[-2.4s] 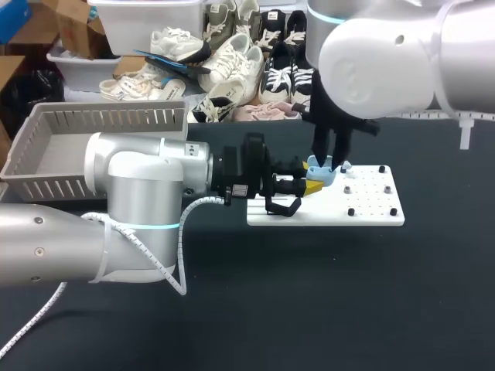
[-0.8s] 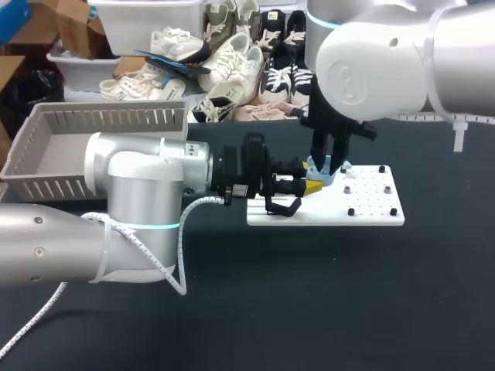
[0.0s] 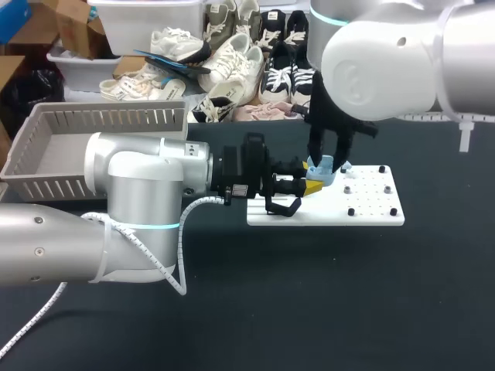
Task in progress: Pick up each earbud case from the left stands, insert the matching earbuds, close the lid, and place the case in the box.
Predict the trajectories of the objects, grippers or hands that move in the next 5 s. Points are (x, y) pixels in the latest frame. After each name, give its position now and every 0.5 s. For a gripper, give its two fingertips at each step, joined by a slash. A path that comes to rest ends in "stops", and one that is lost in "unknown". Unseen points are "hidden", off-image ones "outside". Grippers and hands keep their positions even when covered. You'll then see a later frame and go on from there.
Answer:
robot's right gripper: (321, 166)/(334, 171) (342, 156)/(360, 160) (372, 148)/(390, 153) (372, 155)/(388, 159) (357, 158)/(378, 164) (349, 161)/(370, 169) (345, 161)/(365, 169) (339, 163)/(361, 172) (337, 164)/(359, 173) stops

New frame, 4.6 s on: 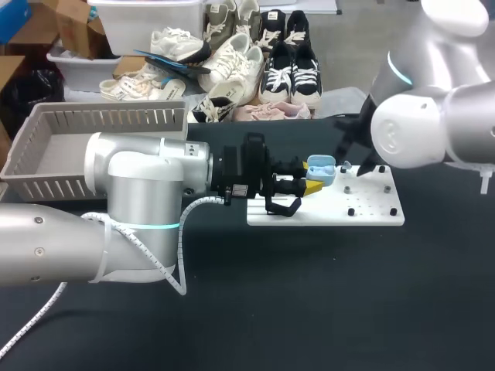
light blue earbud: (346, 166) (346, 166) (346, 166) (346, 166) (346, 166) (348, 165) (355, 164) (365, 166) (371, 167) (366, 163) (352, 159)
robot's right gripper: (340, 165)/(358, 173) (339, 165)/(355, 172) (339, 166)/(351, 171) (342, 166)/(350, 170) (344, 167)/(350, 170) (345, 162)/(352, 165) (350, 165)/(357, 167) (360, 166)/(368, 167) (370, 171)/(378, 171) (363, 165)/(371, 164) (345, 159)/(352, 156)

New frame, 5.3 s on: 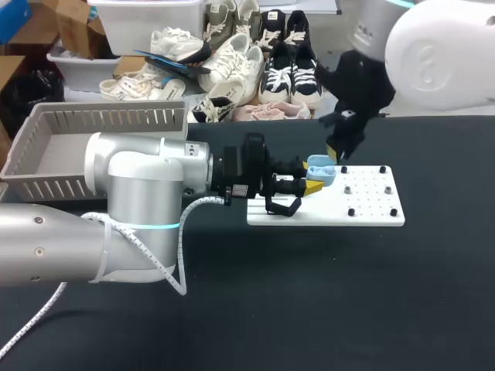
light blue earbud: (341, 158) (335, 161) (328, 163) (323, 166) (322, 167) (321, 165) (322, 164) (323, 163) (323, 163) stops
robot's right gripper: (336, 158)/(342, 155) (329, 161)/(335, 158) (321, 166)/(326, 162) (316, 165)/(322, 162) (316, 167)/(321, 163) (315, 166)/(320, 162) (315, 165)/(320, 161) (316, 163)/(322, 160) (318, 162)/(324, 158) (318, 166)/(323, 163) (317, 167)/(322, 163)

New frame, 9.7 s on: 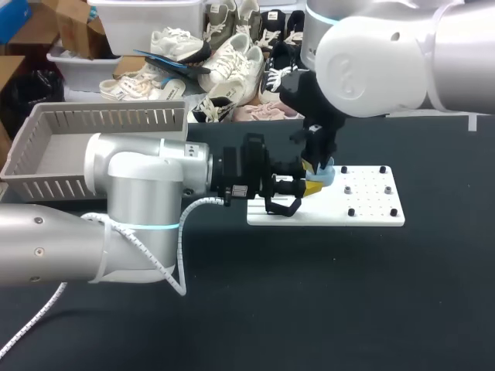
light blue earbud case: (320, 172) (320, 172) (320, 172) (320, 172) (321, 172) (321, 172) (321, 172) (321, 172) (315, 167) (307, 161) (286, 152)
robot's left gripper: (319, 174)/(321, 185) (319, 174)/(321, 185) (319, 174)/(321, 184) (319, 174)/(321, 184) (319, 174)/(321, 184) (319, 174)/(321, 184) (319, 174)/(321, 184) (319, 174)/(321, 184) (319, 174)/(321, 184) (319, 174)/(321, 185) (288, 150)/(291, 161)
robot's right gripper: (314, 170)/(319, 167) (313, 170)/(319, 167) (313, 170)/(319, 167) (313, 170)/(319, 167) (309, 171)/(323, 164) (308, 167)/(322, 160) (315, 144)/(331, 138) (318, 147)/(335, 142) (320, 154)/(336, 149) (320, 159)/(338, 155) (350, 145)/(371, 145)

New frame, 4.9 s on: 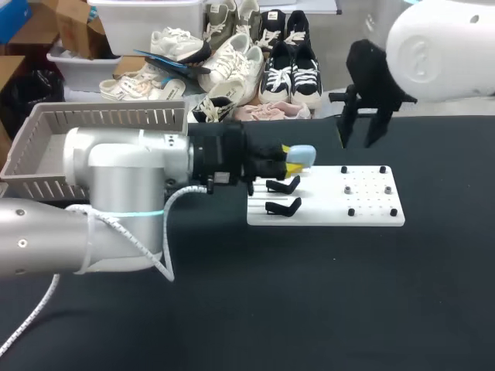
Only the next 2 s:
light blue earbud case: (301, 157) (227, 132) (166, 124) (144, 142) (145, 158)
robot's left gripper: (300, 156)/(302, 167) (226, 131)/(230, 141) (155, 122)/(160, 132) (137, 134)/(142, 142) (137, 120)/(147, 141)
robot's right gripper: (345, 144)/(365, 144) (352, 150)/(372, 151) (343, 151)/(365, 152) (333, 154)/(355, 155) (325, 147)/(348, 148)

